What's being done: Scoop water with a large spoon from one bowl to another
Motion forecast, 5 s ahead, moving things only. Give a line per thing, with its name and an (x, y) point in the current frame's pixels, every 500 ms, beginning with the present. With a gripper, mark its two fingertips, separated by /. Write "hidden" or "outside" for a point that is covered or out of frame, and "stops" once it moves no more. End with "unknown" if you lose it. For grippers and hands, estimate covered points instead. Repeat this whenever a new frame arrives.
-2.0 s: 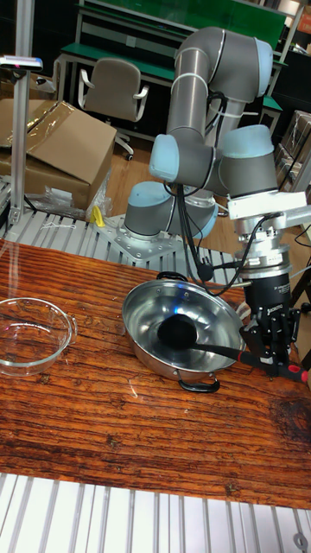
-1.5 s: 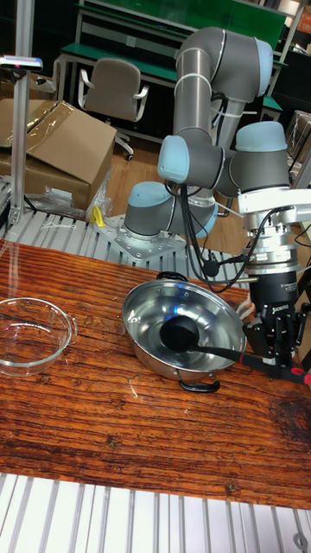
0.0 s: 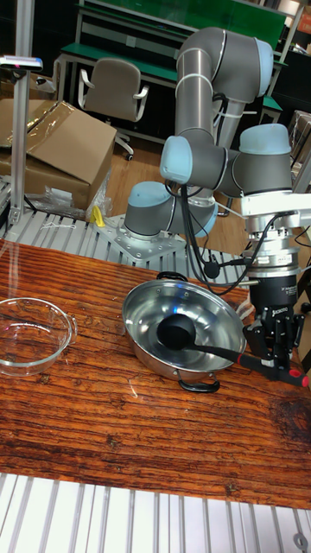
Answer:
black ladle with red trim: (228, 353) (223, 357) (219, 359) (215, 356) (211, 353) (208, 351) (207, 351) stops
black two-finger gripper: (272, 381)/(282, 374) (270, 381)/(282, 374) (266, 380)/(280, 372) (254, 373)/(269, 365) (243, 366)/(259, 359) (236, 361)/(253, 354) (235, 361)/(253, 354) (233, 362)/(251, 354) (231, 363)/(249, 355) (233, 364)/(251, 357) (234, 365)/(252, 358)

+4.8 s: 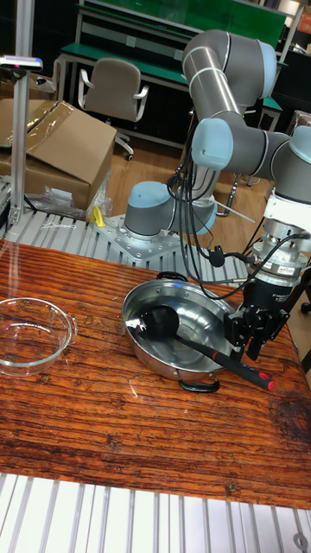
black two-finger gripper: (234, 365)/(252, 359) (233, 364)/(252, 357) (233, 367)/(252, 359) (233, 375)/(252, 367) (233, 380)/(251, 373) (233, 381)/(251, 375) (232, 382)/(250, 376) (232, 384)/(250, 378) (233, 385)/(250, 379) (235, 386)/(250, 380) (236, 386)/(249, 382)

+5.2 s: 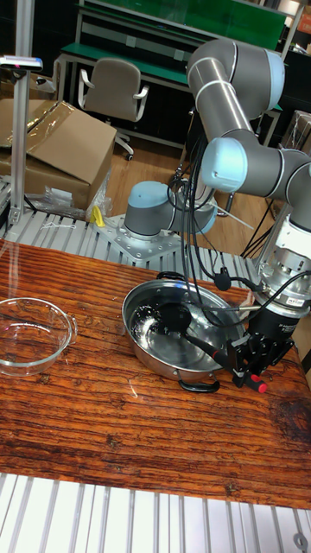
black ladle with red trim: (207, 348) (211, 346) (214, 344) (217, 343) (217, 337) (217, 331) (216, 326) (215, 321) (214, 317) (217, 323) (219, 327)
black two-finger gripper: (237, 386)/(249, 382) (242, 380)/(255, 376) (248, 373)/(261, 370) (253, 367)/(266, 363) (254, 354)/(268, 352) (254, 341)/(269, 340) (252, 331)/(268, 331) (250, 322)/(266, 322) (249, 316)/(265, 316) (253, 319)/(269, 320) (256, 322)/(273, 323)

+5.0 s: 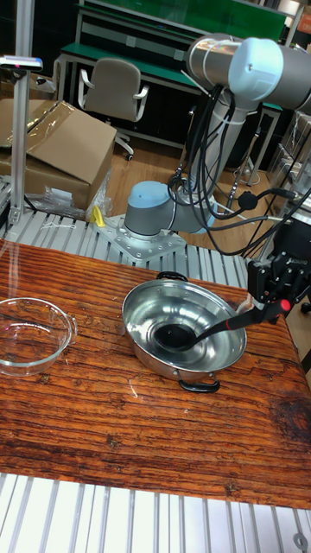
black ladle with red trim: (219, 327) (221, 328) (221, 322) (221, 312) (223, 295) (222, 279) (216, 267) (201, 264) (193, 264) stops
black two-finger gripper: (256, 322)/(273, 323) (257, 323)/(274, 324) (257, 317)/(273, 318) (256, 307)/(272, 308) (259, 287)/(275, 289) (259, 269)/(276, 271) (254, 253)/(270, 256) (238, 249)/(254, 252) (228, 246)/(245, 249) stops

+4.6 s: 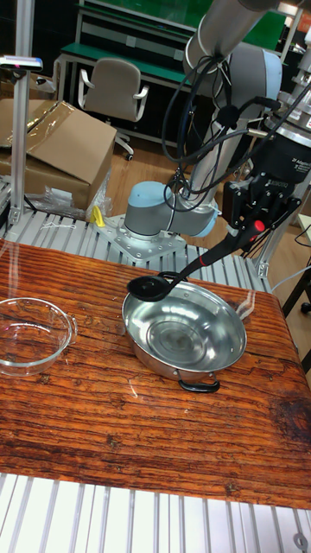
black ladle with red trim: (194, 265) (193, 265) (191, 266) (185, 268) (167, 273) (142, 280) (117, 288) (102, 295) (94, 302) (85, 309) (77, 310)
black two-finger gripper: (228, 247)/(245, 251) (226, 247)/(243, 251) (223, 247)/(240, 251) (217, 249)/(235, 253) (200, 255)/(218, 257) (176, 263)/(194, 264) (151, 272)/(170, 270) (134, 278)/(154, 276) (124, 284)/(143, 281) (113, 289)/(133, 286) (104, 290)/(124, 287)

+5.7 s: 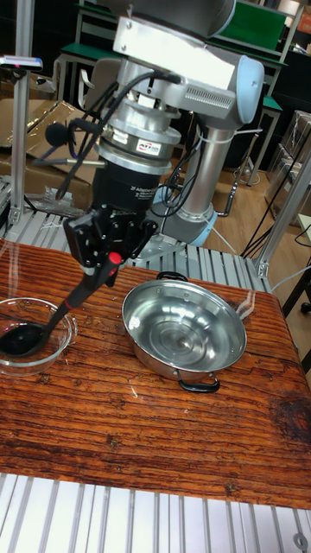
black ladle with red trim: (61, 310) (52, 310) (46, 309) (52, 302) (55, 299) (58, 298) (59, 298) (61, 298) (61, 297) stops
black two-finger gripper: (88, 288)/(109, 286) (80, 288)/(100, 287) (74, 286)/(95, 288) (80, 281)/(102, 283) (83, 277)/(105, 281) (86, 276)/(108, 281) (88, 276)/(110, 282) (91, 276)/(112, 284) (93, 275)/(113, 284) (95, 273)/(114, 284) (95, 272)/(115, 284)

